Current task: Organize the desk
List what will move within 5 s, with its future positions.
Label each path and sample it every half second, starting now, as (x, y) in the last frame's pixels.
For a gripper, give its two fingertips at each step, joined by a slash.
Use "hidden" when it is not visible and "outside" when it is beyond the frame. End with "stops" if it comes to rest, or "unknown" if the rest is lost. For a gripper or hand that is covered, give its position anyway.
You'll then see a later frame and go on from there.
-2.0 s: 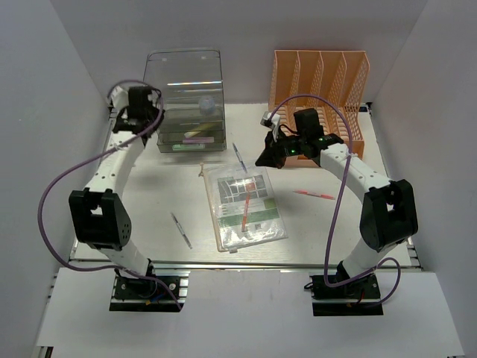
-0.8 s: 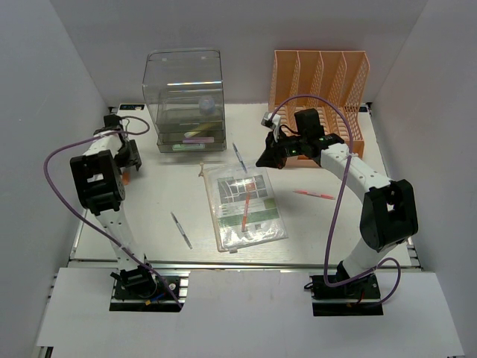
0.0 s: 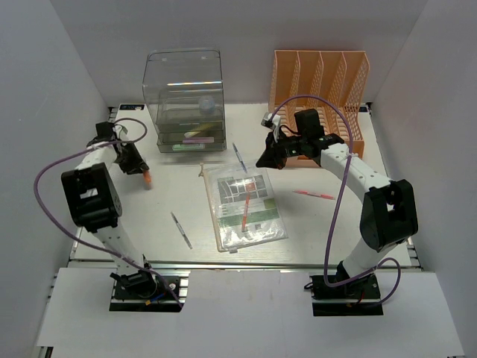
orange highlighter: (145, 173) (161, 158) (160, 129) (173, 132) (172, 135) (172, 135) (172, 135) (172, 135) (174, 129) (171, 121) (171, 121)
clear drawer with highlighters: (192, 136) (192, 136) (192, 136) (192, 136) (192, 136) (192, 136) (192, 136) (192, 136) (192, 132) (191, 123) (191, 123)
robot's left gripper: (143, 170)/(147, 168) (159, 156)/(160, 152) (157, 131)/(157, 126) (172, 133)/(172, 128) (175, 138)/(176, 123) (173, 141)/(188, 127) (185, 185)/(185, 185) (188, 167)/(188, 167) (190, 141)/(190, 141) (192, 140)/(192, 140) (194, 142)/(195, 139)
robot's right gripper: (256, 164)/(256, 164) (256, 164)/(256, 164) (256, 164)/(256, 164) (257, 164)/(257, 164) (259, 165)/(260, 163) (259, 171)/(267, 157) (269, 173)/(269, 173) (278, 169)/(278, 169) stops

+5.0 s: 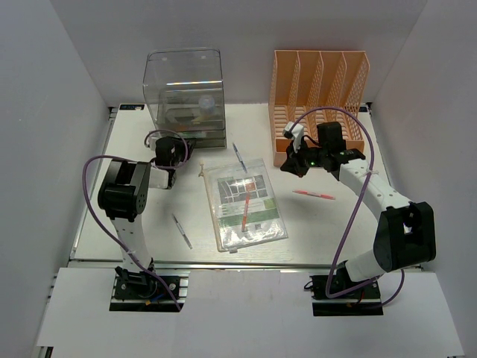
clear plastic drawer: (194, 134) (194, 134) (194, 134) (194, 134) (194, 134) (194, 134) (193, 136) (192, 143) (192, 147) stops
robot's left gripper: (194, 142)/(195, 139) (195, 143)/(195, 140) (193, 148)/(193, 145) (191, 148)/(191, 143) (191, 146)/(191, 141) (191, 143)/(191, 140) (190, 140)/(190, 139) (189, 149)/(189, 148) (188, 160)/(187, 151) (184, 142)/(190, 130) (144, 186)/(166, 178)
robot's right gripper: (280, 168)/(280, 168) (280, 168)/(280, 168) (280, 169)/(280, 169) (280, 171)/(280, 171) (280, 171)/(280, 171) (280, 172)/(280, 172) (280, 173)/(280, 173) (280, 173)/(280, 173) (278, 178)/(283, 169) (277, 198)/(281, 178) (260, 216)/(256, 209)

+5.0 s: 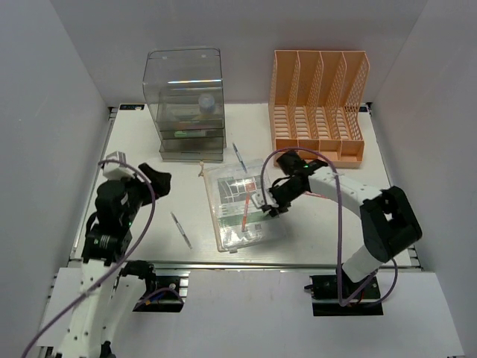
orange pen: (245, 212) (245, 212) hidden hidden hidden hidden hidden (198, 140) stops
grey pen: (181, 230) (181, 230) (181, 230) (181, 230) (181, 230) (181, 230) (181, 230) (181, 230) (197, 221) (207, 215) (204, 217)
robot's left gripper: (148, 181)/(169, 173) (138, 192)/(161, 184) (137, 193)/(160, 185) (133, 195)/(156, 186) (131, 194)/(154, 186) (137, 194)/(160, 186) (155, 213)/(171, 200) (167, 231)/(176, 223) (172, 231)/(180, 224) (184, 218)/(199, 208) (194, 214)/(208, 207)
robot's right gripper: (265, 216)/(260, 207) (251, 215)/(242, 208) (247, 211)/(245, 210) (229, 186)/(229, 185) (202, 138)/(202, 136) (204, 143)/(204, 140) (206, 148)/(206, 148) (260, 147)/(262, 145) (278, 167)/(280, 165) stops

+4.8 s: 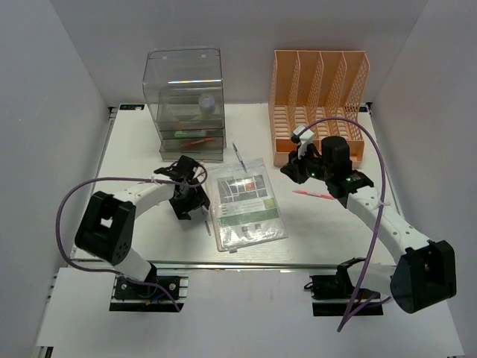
grey pen: (206, 216) (201, 218) (199, 211) (200, 165) (198, 150) stops
pink-red pen: (315, 195) (315, 195) (315, 195) (315, 195) (315, 195) (315, 195) (315, 195) (313, 196) (288, 191) (226, 157) hidden
robot's left gripper: (190, 218)/(207, 209) (193, 216)/(201, 213) (194, 210)/(195, 210) (190, 159)/(190, 158) (190, 145)/(190, 136) (194, 135)/(194, 135) (199, 170)/(211, 165) (182, 170)/(198, 171) (165, 175)/(184, 174) (146, 174)/(167, 169) (144, 175)/(165, 170)
robot's right gripper: (281, 169)/(282, 167) (284, 167)/(285, 165) (285, 167)/(288, 164) (288, 168)/(288, 168) (292, 165)/(295, 163) (293, 179)/(293, 179) (304, 201)/(311, 187) (313, 198)/(315, 193) (293, 202)/(293, 202) (224, 151)/(224, 151) (201, 137)/(201, 137)

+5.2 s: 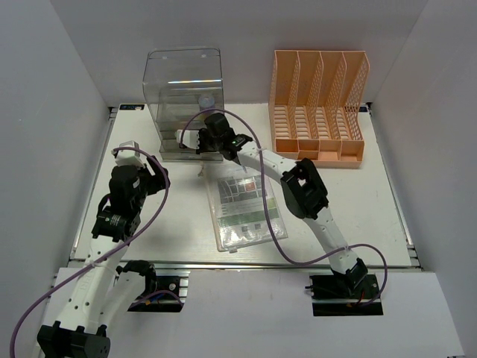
robot's right gripper: (200, 140)/(200, 139) (201, 140)/(201, 140) (232, 130)/(232, 130) (242, 148)/(249, 143) (237, 152)/(244, 148) (237, 153)/(244, 149) (238, 157)/(242, 154) (248, 161)/(248, 161) (228, 157)/(228, 157) (207, 146)/(207, 146) (205, 147)/(205, 141)

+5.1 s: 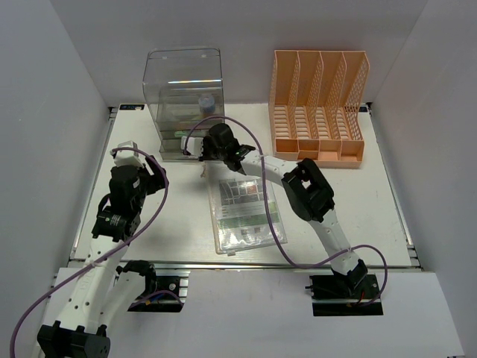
clear plastic drawer: (192, 148) (192, 148) (192, 148) (193, 144) (194, 134) stops
pink-red pen: hidden (201, 154) (201, 154) (202, 150) (203, 142) stops
robot's left gripper: (142, 175)/(163, 169) (165, 174)/(165, 174) (192, 177)/(192, 177) (189, 154)/(189, 154) (191, 144)/(191, 144) (194, 156)/(194, 152) (192, 159)/(205, 149) (193, 202)/(209, 196) (204, 205)/(219, 200) (211, 208)/(220, 205) (216, 215)/(217, 214)
robot's right gripper: (204, 145)/(204, 145) (223, 154)/(223, 154) (262, 172)/(262, 172) (273, 172)/(273, 172) (278, 168)/(278, 168) (280, 168)/(280, 167) (272, 187)/(282, 174) (269, 194)/(283, 188) (259, 194)/(271, 189) (256, 198)/(263, 194) (254, 199)/(263, 194)

